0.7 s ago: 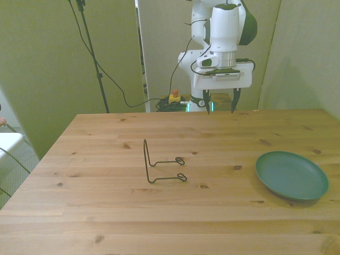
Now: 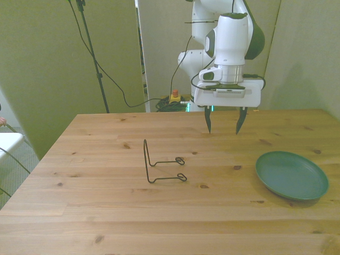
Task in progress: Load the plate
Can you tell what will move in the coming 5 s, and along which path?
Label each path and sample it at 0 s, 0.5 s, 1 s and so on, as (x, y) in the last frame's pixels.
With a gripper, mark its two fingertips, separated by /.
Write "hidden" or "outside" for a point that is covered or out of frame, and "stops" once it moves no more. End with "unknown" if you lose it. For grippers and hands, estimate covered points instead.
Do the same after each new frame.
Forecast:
green plate: (292, 176) (292, 176) (292, 176) (292, 176) (292, 176) (292, 176) (292, 176) (292, 170) (291, 156) (240, 125) (205, 131)
robot gripper: (210, 133)/(236, 134) (214, 150)/(241, 149) (219, 165)/(248, 163) (235, 173)/(266, 170) (245, 177)/(274, 175) (249, 179)/(272, 177) (255, 179)/(265, 178) (258, 171)/(261, 171) (257, 150)/(260, 149) (215, 110)/(219, 109) (187, 110)/(191, 109)

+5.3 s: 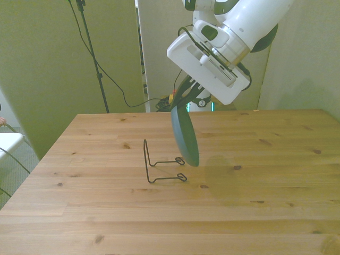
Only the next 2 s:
green plate: (185, 135) (166, 134) (160, 138) (161, 145) (161, 149)
robot gripper: (170, 110)/(175, 109) (151, 109)/(156, 107) (145, 115)/(150, 113) (145, 122)/(151, 120) (144, 127)/(150, 125)

